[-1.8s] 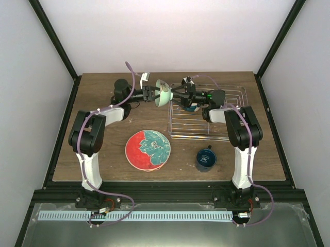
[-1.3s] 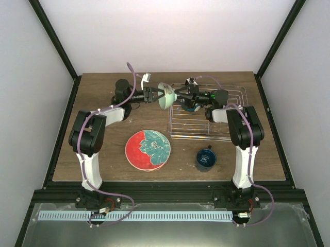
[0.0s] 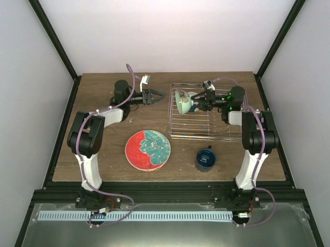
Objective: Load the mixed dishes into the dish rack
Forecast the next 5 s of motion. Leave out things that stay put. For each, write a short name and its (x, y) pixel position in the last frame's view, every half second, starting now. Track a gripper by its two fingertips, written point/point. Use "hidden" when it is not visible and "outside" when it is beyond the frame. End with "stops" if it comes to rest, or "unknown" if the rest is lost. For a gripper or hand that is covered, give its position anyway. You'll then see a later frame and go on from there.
light green bowl: (184, 102) (188, 97) (190, 108) (181, 110) (184, 117) (182, 119) stops
robot's left gripper: (164, 95)/(164, 94) (159, 90)/(162, 90) (145, 95)/(152, 95) (127, 97)/(135, 97) (120, 100)/(128, 100) (119, 102)/(128, 102) (119, 108)/(128, 109) (121, 129)/(130, 131) (121, 148)/(130, 146) (128, 158)/(135, 154) (129, 156)/(131, 156)
robot's right gripper: (192, 99)/(191, 103) (194, 92)/(196, 95) (195, 103)/(200, 106) (182, 105)/(189, 104) (184, 112)/(193, 110) (178, 113)/(187, 111) (176, 112)/(189, 108) (179, 96)/(194, 94) stops

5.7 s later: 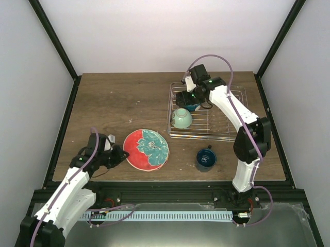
red and teal floral plate: (146, 150) (144, 146) (142, 141) (138, 136) (136, 127) (137, 121) (139, 118) (143, 114) (144, 111) (144, 106) (168, 93)
robot's left gripper: (128, 155)/(129, 155) (127, 155)/(128, 154) (125, 151)/(125, 150) (121, 142)/(121, 142) (119, 135)/(119, 134) (120, 129)/(120, 128) (122, 125)/(122, 125) (125, 118)/(125, 118) (126, 116)/(127, 115) (125, 112)/(129, 107) (120, 98)/(127, 91)
robot's right gripper: (176, 103)/(190, 100) (176, 108)/(189, 105) (173, 107)/(186, 105) (175, 104)/(186, 103) (171, 102)/(181, 102) (162, 106)/(170, 106) (155, 104)/(162, 103) (152, 108)/(156, 108) (154, 103)/(155, 103) (154, 99)/(154, 99) (177, 87)/(178, 87)

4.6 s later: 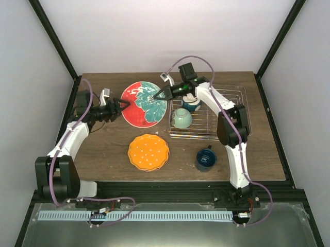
red and teal floral plate: (144, 104) (177, 89) (189, 88) (208, 88) (217, 88) (224, 88) (224, 88) (221, 93) (220, 95) stops
robot's left gripper: (124, 110)/(130, 103) (120, 98)/(127, 91) (121, 98)/(128, 91) (122, 98)/(129, 90) (123, 98)/(129, 91) (123, 100)/(130, 93) stops
robot's right gripper: (155, 98)/(156, 98) (187, 82)/(187, 82) (198, 78)/(199, 78) (214, 77)/(214, 76) (222, 77)/(222, 76) (224, 83)/(225, 82) (223, 81)/(224, 80) (218, 88)/(218, 87) (216, 90)/(216, 87) (215, 90)/(219, 76) (214, 97)/(220, 79)

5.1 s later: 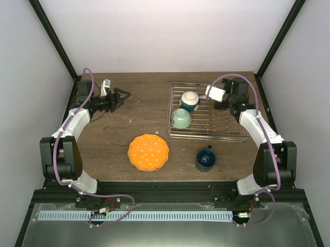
robot's left gripper: (124, 102)/(130, 94) (124, 102)/(130, 94) (124, 102)/(131, 94) (124, 102)/(131, 94) (124, 102)/(131, 94) (124, 102)/(131, 94) (126, 103)/(132, 96) (124, 107)/(133, 99) (117, 127)/(131, 120) (122, 149)/(136, 145) (124, 155)/(135, 153)
robot's right gripper: (215, 99)/(221, 81) (216, 99)/(222, 82) (219, 94)/(225, 77) (221, 84)/(226, 67) (220, 83)/(226, 66) (220, 83)/(226, 66) (222, 82)/(229, 64) (218, 82)/(230, 64) (180, 66)/(197, 53) (166, 79)/(180, 68) (169, 84)/(184, 75)

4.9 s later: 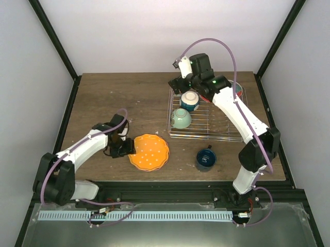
orange polka-dot plate: (148, 152) (151, 150) (144, 147) (137, 136) (135, 123) (136, 117) (139, 111) (148, 108) (157, 105) (173, 107) (200, 108)
robot's left gripper: (124, 155)/(136, 153) (130, 153)/(132, 153) (129, 152)/(130, 151) (117, 145)/(118, 145) (117, 131)/(118, 131) (118, 122)/(119, 121) (119, 119)/(120, 119) (119, 118)/(123, 116) (114, 105)/(126, 100) (115, 103)/(126, 98) (117, 104)/(128, 98)
robot's right gripper: (169, 83)/(183, 74) (169, 84)/(184, 75) (169, 85)/(183, 76) (163, 93)/(176, 84) (151, 94)/(161, 90) (148, 104)/(157, 102) (146, 108)/(150, 108) (147, 105)/(149, 105) (155, 101)/(157, 100) (180, 96)/(182, 93) (208, 103)/(210, 100)

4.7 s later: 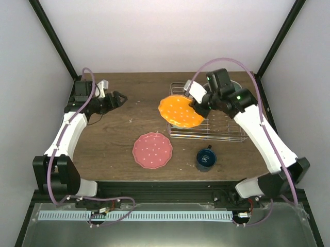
orange polka-dot plate: (182, 111) (205, 107) (222, 104) (224, 104) (224, 105) (222, 107) (221, 109) (221, 109) (221, 108) (221, 109) (219, 110)
robot's left gripper: (116, 104)/(127, 98) (118, 105)/(129, 99) (119, 104)/(129, 99) (119, 104)/(129, 98) (118, 106)/(128, 100) (118, 106)/(128, 100) (118, 108)/(128, 102) (118, 108)/(128, 102) (119, 108)/(128, 102) (119, 109)/(128, 104) (119, 115)/(129, 110)
robot's right gripper: (190, 104)/(192, 101) (214, 104)/(216, 101) (228, 96)/(229, 93) (226, 99)/(227, 96) (227, 98)/(227, 95) (224, 102)/(224, 99) (222, 105)/(222, 102) (226, 100)/(229, 87) (225, 97)/(228, 84) (223, 106)/(228, 90) (211, 117)/(214, 100)

